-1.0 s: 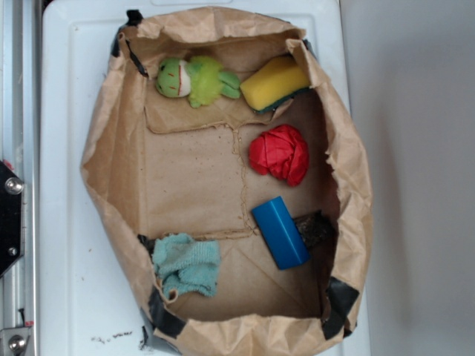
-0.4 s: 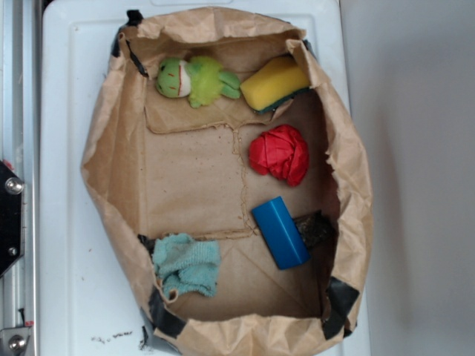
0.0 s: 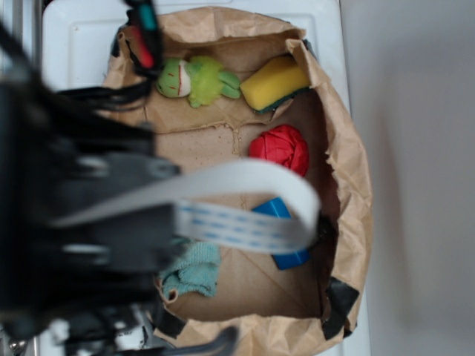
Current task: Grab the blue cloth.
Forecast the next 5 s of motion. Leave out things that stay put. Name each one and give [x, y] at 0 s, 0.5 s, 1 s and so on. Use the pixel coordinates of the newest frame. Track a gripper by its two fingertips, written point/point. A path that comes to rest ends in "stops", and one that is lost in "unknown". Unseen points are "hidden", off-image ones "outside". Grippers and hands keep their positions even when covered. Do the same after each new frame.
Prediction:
robot's right gripper: [115, 171]/[123, 278] [214, 143]/[233, 230] [217, 157]/[234, 233] [201, 208]/[210, 280] [191, 235]/[198, 305] [187, 229]/[188, 301] [200, 215]/[196, 286] [199, 215]/[196, 286] [194, 219]/[188, 289] [160, 241]/[149, 310] [157, 254]/[148, 303]

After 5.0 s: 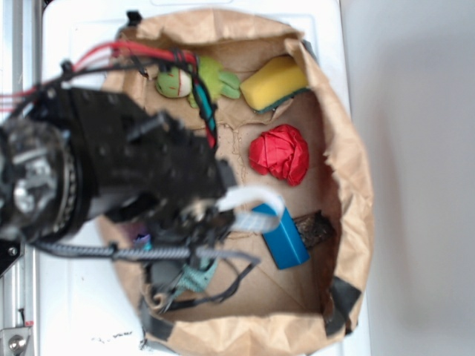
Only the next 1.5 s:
robot's right gripper: [157, 254]/[148, 303] [166, 264]/[161, 292] [217, 251]/[217, 274] [232, 220]/[234, 245]

